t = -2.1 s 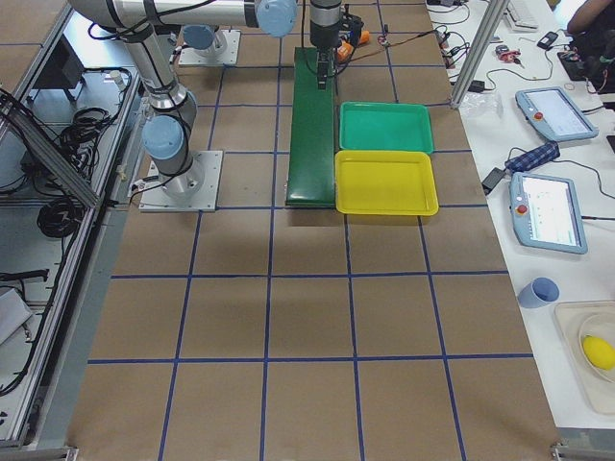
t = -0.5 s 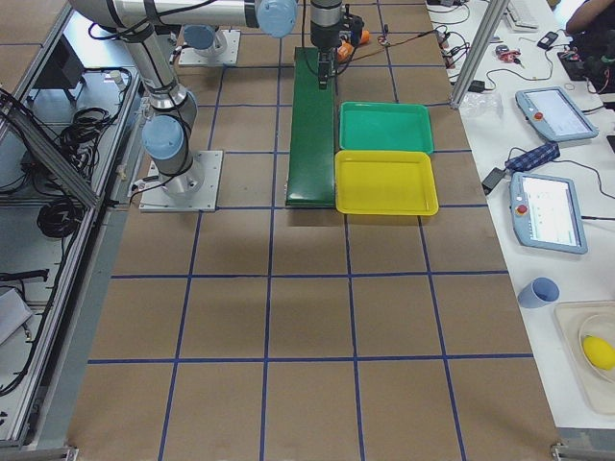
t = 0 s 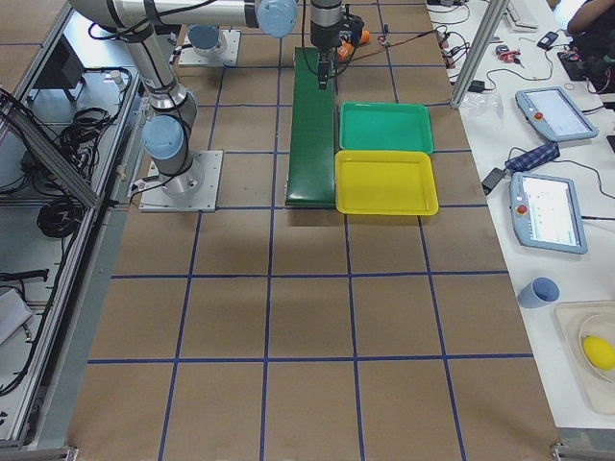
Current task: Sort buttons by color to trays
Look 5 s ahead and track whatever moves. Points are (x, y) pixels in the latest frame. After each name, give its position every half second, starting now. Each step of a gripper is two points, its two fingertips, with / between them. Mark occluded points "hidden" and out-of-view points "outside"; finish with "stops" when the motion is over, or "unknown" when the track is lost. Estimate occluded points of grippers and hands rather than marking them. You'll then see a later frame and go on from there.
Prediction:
orange cylinder with white print: (343, 51) (343, 51) (343, 51) (343, 51) (343, 51) (343, 51) (342, 50) (341, 46) (339, 38) hidden hidden
robot's left gripper: outside outside/(340, 4) (331, 11)/(346, 19) (335, 35)/(351, 41) (337, 47)/(352, 54) (332, 48)/(346, 56) (335, 53)/(342, 57) (338, 46)/(345, 51) (338, 34)/(345, 39) (326, 31)/(335, 35) (319, 44)/(329, 46)

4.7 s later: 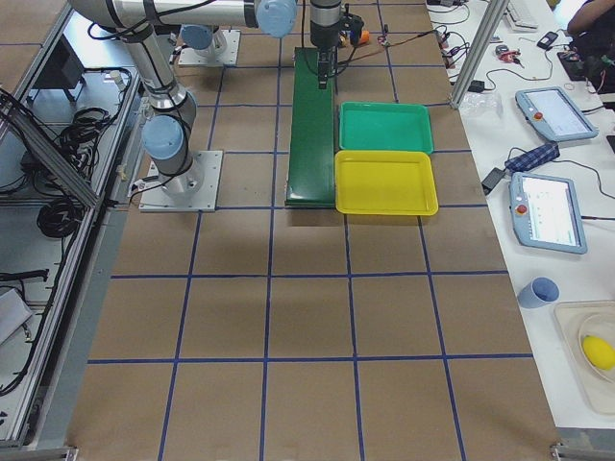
orange cylinder with white print: hidden hidden (318, 51) (316, 58) (316, 60) (316, 63) (316, 65) (316, 69) (315, 73) (314, 76) (314, 79)
robot's left gripper: (323, 35)/(332, 38) (316, 47)/(326, 49) (311, 51)/(323, 54) (316, 37)/(334, 43) (338, 6)/(351, 14) (356, 4)/(365, 15) (364, 16)/(368, 28) (366, 29)/(368, 39) (359, 28)/(367, 38) (350, 36)/(359, 45) (354, 39)/(359, 43)

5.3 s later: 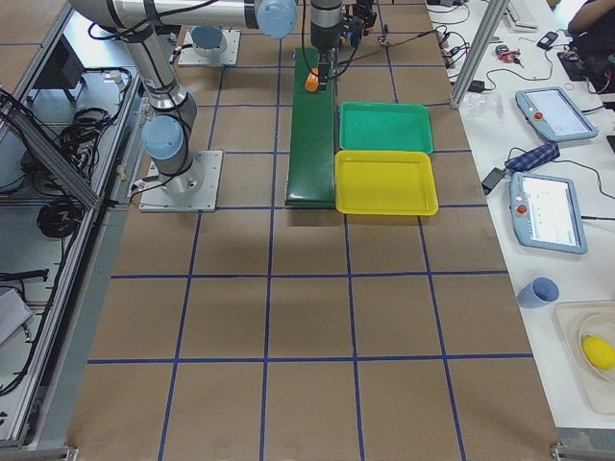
orange cylinder with white print: (313, 81) (313, 85) (313, 88) (313, 92) (313, 95) (314, 98) (314, 102) (314, 105) (314, 109) (314, 113) (313, 117)
plain orange cylinder: (357, 33) (341, 41) (331, 48) (325, 55) (319, 61) (316, 66) (315, 69) (314, 73) (314, 76) (314, 80) (314, 83)
robot's left gripper: (355, 32)/(361, 36) (339, 40)/(347, 44) (318, 53)/(328, 57) (308, 59)/(318, 62) (305, 52)/(324, 59) (313, 32)/(331, 41) (322, 9)/(336, 19) outside/(339, 1) outside/(339, 2) (324, 9)/(338, 16) (318, 21)/(331, 28)

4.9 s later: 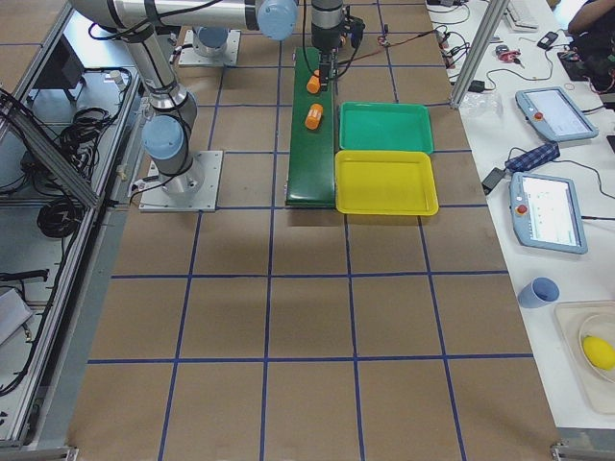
orange cylinder with white print: (313, 116) (313, 121) (313, 126) (313, 130) (313, 135) (313, 139) (313, 143) (313, 148) (313, 153) (313, 158) (313, 162)
plain orange cylinder: (314, 83) (315, 86) (315, 90) (315, 94) (315, 97) (315, 101) (315, 105) (314, 109) (314, 113) (314, 117) (314, 121)
robot's left gripper: (318, 20)/(332, 27) (315, 26)/(329, 33) (315, 33)/(325, 38) (319, 32)/(325, 36) (322, 25)/(327, 29) (320, 34)/(323, 39) (313, 41)/(315, 47) (310, 41)/(313, 51) (315, 27)/(317, 41) (317, 15)/(319, 28) (320, 5)/(321, 18)

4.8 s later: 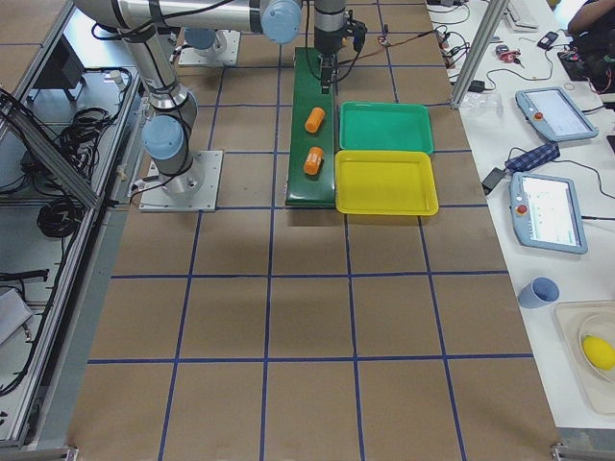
orange cylinder with white print: (313, 160) (312, 165) (313, 170) (313, 175) (313, 180) (313, 185) (313, 190) (307, 203) (298, 219) (289, 236) (286, 235)
plain orange cylinder: (314, 119) (314, 123) (314, 128) (314, 132) (314, 137) (314, 141) (314, 146) (314, 150) (314, 154) (314, 157) (313, 163)
green push button with black body: hidden hidden hidden hidden (324, 74) (324, 77) (324, 80) (324, 83) (324, 86) (325, 89) (325, 94)
robot's left gripper: (320, 11)/(321, 24) (321, 3)/(322, 13) (325, 18)/(324, 27) (322, 26)/(322, 37) (318, 31)/(319, 37) (318, 26)/(319, 31) (318, 34)/(320, 38) (318, 49)/(321, 54) (313, 52)/(315, 57) (322, 31)/(327, 42) (336, 16)/(342, 26)
robot's right gripper: (327, 73)/(325, 92) (326, 74)/(325, 93) (326, 73)/(325, 92) (326, 73)/(325, 92) (326, 74)/(325, 93) (326, 76)/(325, 95) (332, 84)/(331, 103) (341, 93)/(341, 112) (342, 102)/(342, 121) (340, 101)/(340, 119) (338, 93)/(337, 112)

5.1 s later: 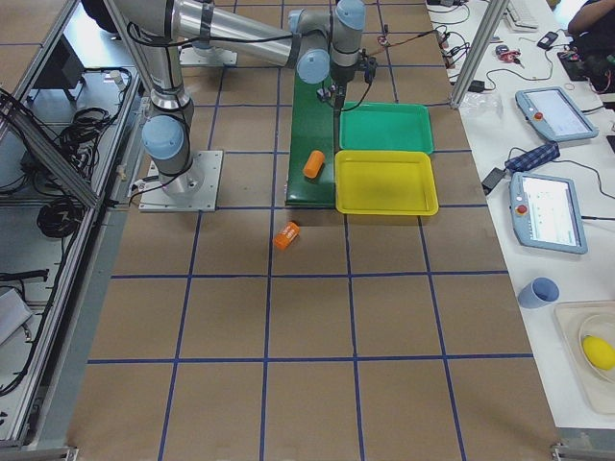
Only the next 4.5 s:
plain orange cylinder: (313, 164) (313, 169) (313, 174) (313, 180) (313, 186) (313, 192) (313, 199) (306, 226) (301, 244) (301, 244)
green push button with black body: (325, 94) (325, 98) (325, 103) (325, 107) (328, 109) (343, 106) (357, 103) (367, 114) (373, 124) (372, 128)
robot's left gripper: (338, 18)/(344, 27) (338, 32)/(345, 40) (331, 38)/(338, 46) (325, 42)/(332, 49) (329, 45)/(332, 48) (332, 39)/(336, 41) (326, 33)/(329, 34) (313, 45)/(314, 47) (306, 54)/(308, 56) (306, 55)/(308, 58)
robot's right gripper: (338, 93)/(336, 112) (333, 85)/(330, 104) (327, 84)/(326, 101) (325, 96)/(324, 112) (325, 107)/(324, 119) (329, 110)/(329, 117) (355, 104)/(354, 111) (370, 116)/(369, 123) (371, 121)/(370, 134) (368, 108)/(366, 125)

